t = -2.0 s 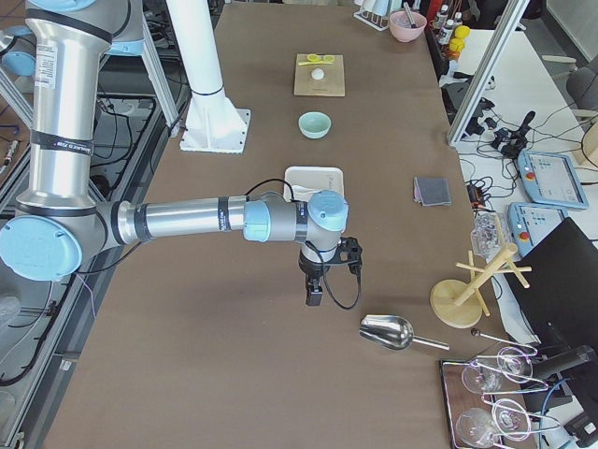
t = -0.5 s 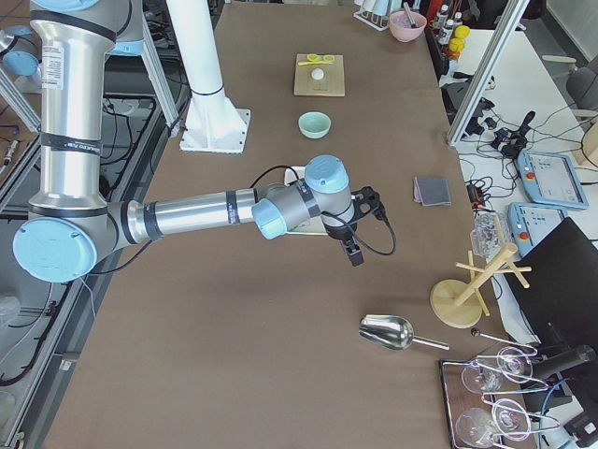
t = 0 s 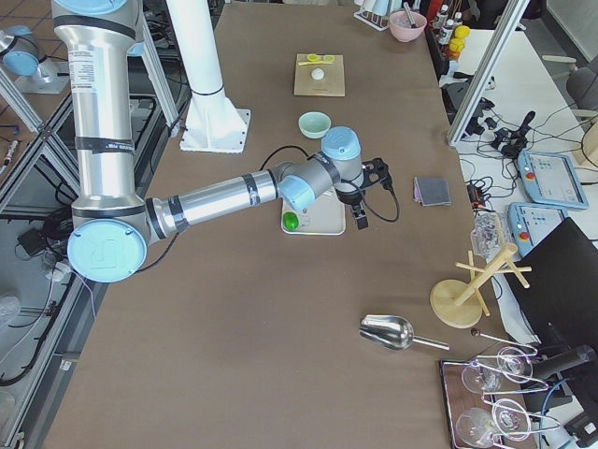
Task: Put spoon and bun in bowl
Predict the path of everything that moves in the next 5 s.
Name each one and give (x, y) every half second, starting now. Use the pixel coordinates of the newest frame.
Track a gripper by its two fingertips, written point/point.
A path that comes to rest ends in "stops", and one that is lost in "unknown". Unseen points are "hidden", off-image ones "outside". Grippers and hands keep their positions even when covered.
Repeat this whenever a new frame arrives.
white spoon: (307, 190) (307, 190) (307, 190) (307, 190) (309, 186) (314, 169) (320, 152) (320, 138) (318, 126) stops
robot's right gripper: (350, 203)/(361, 227) (336, 183)/(340, 203) (320, 181)/(320, 199) (312, 182)/(311, 198) (312, 188)/(312, 197) (314, 186)/(314, 188) (321, 159)/(321, 160) (326, 131)/(325, 132) (324, 122)/(323, 123) (316, 124)/(315, 126) (318, 121)/(314, 127)

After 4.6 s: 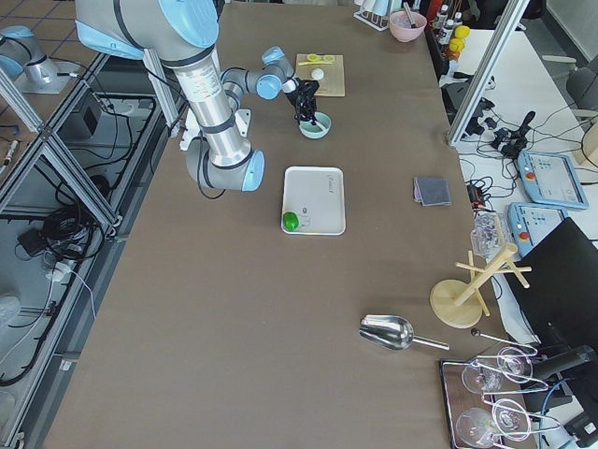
white bun: (318, 74) hidden hidden hidden (318, 74) (318, 74) (319, 75) (319, 85) (319, 98) (318, 111) (317, 123)
robot's left gripper: outside outside (346, 4)/(339, 10) (334, 36)/(331, 42) (323, 62)/(320, 70) (321, 71)/(318, 77) (320, 74)/(319, 77) (326, 81)/(325, 82) (322, 98)/(322, 99) (319, 107)/(318, 110) (318, 102)/(315, 108)
robot's right gripper: (316, 124)/(315, 126) (320, 117)/(314, 126) (333, 113)/(326, 128) (352, 135)/(354, 152) (355, 168)/(365, 189) (352, 180)/(363, 202) (351, 181)/(363, 203) (347, 192)/(357, 215) (341, 203)/(352, 226) (341, 203)/(351, 226) (342, 208)/(353, 231)

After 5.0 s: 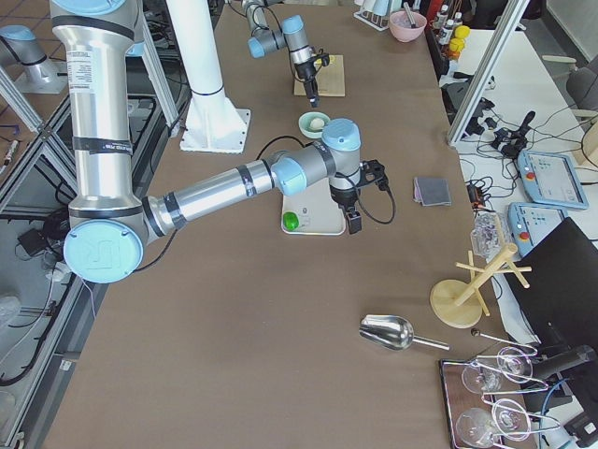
robot's left gripper: (318, 101)/(315, 108) (327, 84)/(324, 93) (343, 52)/(338, 61) (344, 19)/(337, 28) (335, 6)/(332, 14) outside/(330, 4) outside/(325, 0) stops
robot's right gripper: (342, 208)/(353, 232) (339, 228)/(347, 254) (318, 257)/(327, 287) (304, 276)/(310, 308) (304, 283)/(309, 315) stops

